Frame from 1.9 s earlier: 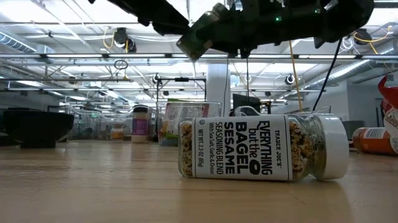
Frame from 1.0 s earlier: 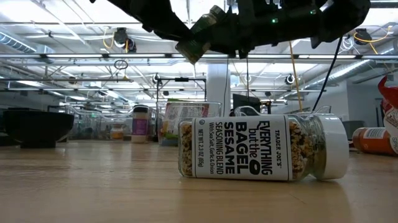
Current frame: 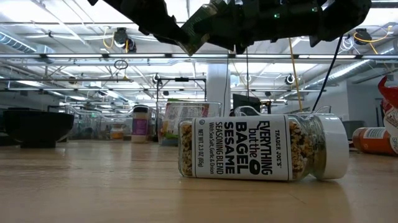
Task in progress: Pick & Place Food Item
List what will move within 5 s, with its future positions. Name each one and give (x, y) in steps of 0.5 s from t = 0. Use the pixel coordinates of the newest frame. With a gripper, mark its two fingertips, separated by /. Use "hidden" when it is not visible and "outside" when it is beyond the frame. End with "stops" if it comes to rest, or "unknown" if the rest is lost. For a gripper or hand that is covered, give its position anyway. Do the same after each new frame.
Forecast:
green-labelled spice jar: (202, 26) (209, 14) (215, 0) (233, 0) (232, 0) (231, 0) (230, 0) (229, 0) (226, 2) (222, 9) (208, 12)
robot's left gripper: (193, 48)/(189, 44) (201, 33)/(198, 26) (209, 5)/outside (231, 12)/(227, 1) (233, 11)/(231, 1) (233, 10)/(232, 1) (230, 3)/outside outside (228, 6)/outside (224, 1)/outside (224, 1)/outside
robot's right gripper: (196, 21)/(198, 30) (196, 9)/(198, 23) outside outside outside outside outside outside outside/(229, 0) (221, 5)/(224, 14) (207, 12)/(211, 20)

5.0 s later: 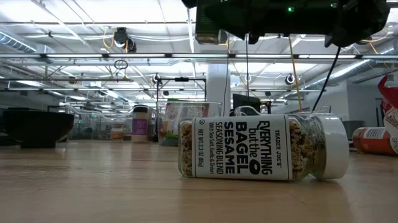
green-labelled spice jar: (208, 12) (208, 14) (182, 19) (157, 24) (131, 29) (118, 57) (105, 85) (103, 100) (99, 113) (100, 120) (101, 124)
robot's left gripper: (224, 1)/outside (222, 4)/outside (222, 1)/outside outside (141, 20)/(143, 14) (124, 61)/(130, 59) (107, 76)/(117, 75) (102, 91)/(114, 91) (98, 103)/(110, 104) (99, 108)/(111, 109) (100, 114)/(112, 115)

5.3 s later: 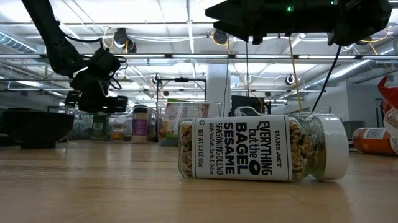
robot's left gripper: (99, 114)/(111, 115) (99, 112)/(114, 113) (108, 98)/(121, 100) (158, 70)/(159, 59) (168, 22)/(162, 6) outside (166, 7)/outside outside outside (119, 14)/outside (111, 3)/outside

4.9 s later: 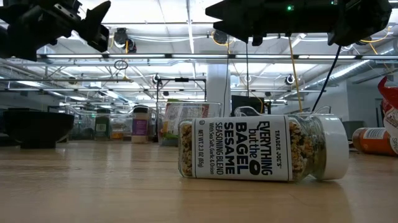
iridescent metal spoon: hidden hidden hidden hidden hidden hidden hidden hidden (7, 163) (12, 159) (44, 126)
robot's left gripper: (109, 2)/outside (111, 14)/outside (102, 34)/(73, 13) (39, 91)/outside outside outside outside outside outside outside (48, 128)/(47, 128)
robot's right gripper: (207, 12)/(215, 25) (207, 7)/(213, 22) (192, 25)/(200, 36) (194, 32)/(201, 43) (196, 40)/(203, 50) (196, 42)/(203, 52) (197, 44)/(204, 53) (197, 44)/(204, 53) (197, 44)/(204, 53) (197, 44)/(204, 53) (194, 26)/(200, 36)

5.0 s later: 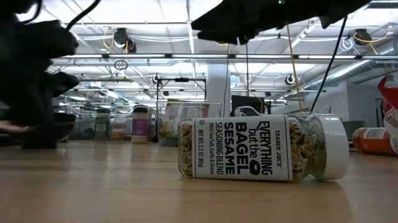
iridescent metal spoon: (44, 126) (114, 86) (137, 68) (141, 65) (141, 64) (143, 64) (144, 64) (146, 64) (151, 63) (153, 55) (157, 51)
robot's left gripper: (48, 128)/(47, 128) (117, 88)/(117, 88) (139, 70)/(139, 70) (141, 67)/(140, 66) (141, 67)/(141, 66) (142, 65)/(142, 65) (145, 67)/(144, 67) (144, 67)/(144, 67) (145, 67)/(144, 66) (154, 59)/(153, 54) (170, 35)/(162, 24)
robot's right gripper: (194, 26)/(200, 36) (192, 21)/(198, 20) (162, 34)/(170, 21) (172, 55)/(177, 39) (174, 51)/(176, 44) (176, 49)/(176, 49) (174, 48)/(175, 45) (181, 59)/(183, 50) (182, 57)/(182, 56) (181, 53)/(181, 53) (183, 52)/(183, 52)

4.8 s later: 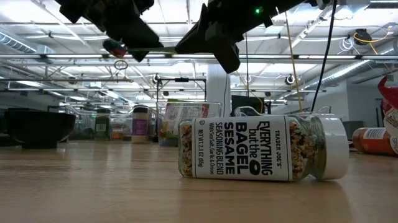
iridescent metal spoon: (154, 50) (162, 52) (170, 55) (198, 55) (240, 54) (271, 76) (275, 112) hidden hidden hidden hidden
robot's left gripper: (162, 47)/(157, 39) (169, 8)/outside outside outside (144, 25)/(121, 12) (143, 46)/(123, 37) (143, 47)/(123, 38) (148, 49)/(130, 41) (146, 54)/(128, 46) (147, 53)/(128, 46) (151, 59)/(136, 52)
robot's right gripper: (181, 51)/(181, 51) (188, 54)/(188, 54) (188, 55)/(188, 55) (210, 54)/(210, 54) (256, 48)/(256, 48) (288, 64)/(288, 64) (287, 104)/(287, 104) (292, 115)/(292, 115) (291, 120)/(291, 120) (282, 114)/(285, 114) (256, 59)/(256, 64)

